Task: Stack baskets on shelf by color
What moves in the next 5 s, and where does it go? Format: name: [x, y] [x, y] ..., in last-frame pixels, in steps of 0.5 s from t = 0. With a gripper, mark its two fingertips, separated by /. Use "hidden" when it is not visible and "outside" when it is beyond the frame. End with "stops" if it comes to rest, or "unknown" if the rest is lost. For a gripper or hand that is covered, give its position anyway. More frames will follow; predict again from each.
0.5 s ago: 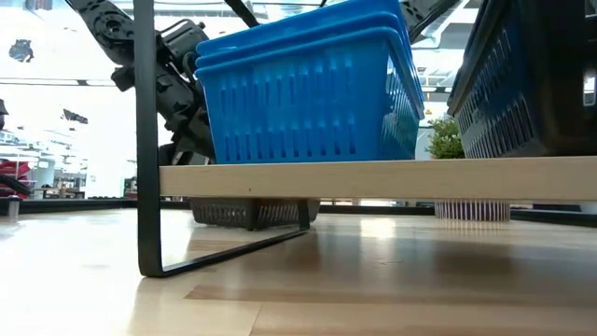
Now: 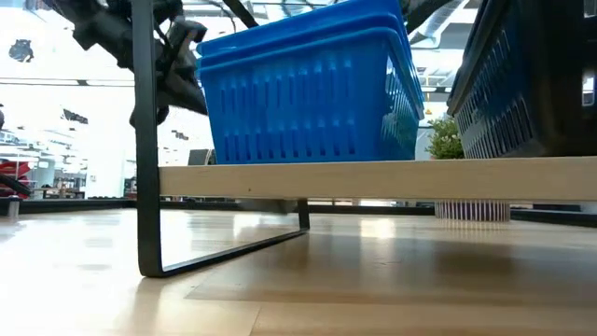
dark gray plastic basket: [280, 166] hidden hidden hidden [527, 0] [539, 28] [547, 51] [550, 61] stops
robot's left gripper: [211, 115]/[211, 115] [191, 94]/[191, 93] [184, 88]/[184, 87] [184, 88]/[184, 88] [179, 93]/[180, 92] [180, 94]/[180, 94] [180, 96]/[181, 95] [197, 39]/[198, 38] outside outside [150, 37]/[149, 36]
robot's right gripper: [306, 144]/[306, 144] [354, 47]/[354, 47] outside outside outside [550, 12]/[549, 16] [560, 23]/[549, 62] outside outside outside [501, 17]/[477, 43]

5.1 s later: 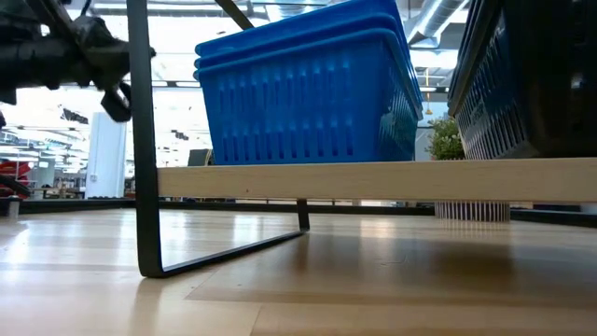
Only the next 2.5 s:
robot's left gripper: [153, 52]/[153, 51] [156, 68]/[156, 68] [156, 77]/[156, 76] stops
robot's right gripper: [501, 21]/[476, 47] [488, 61]/[469, 82] [489, 81]/[470, 100] stops

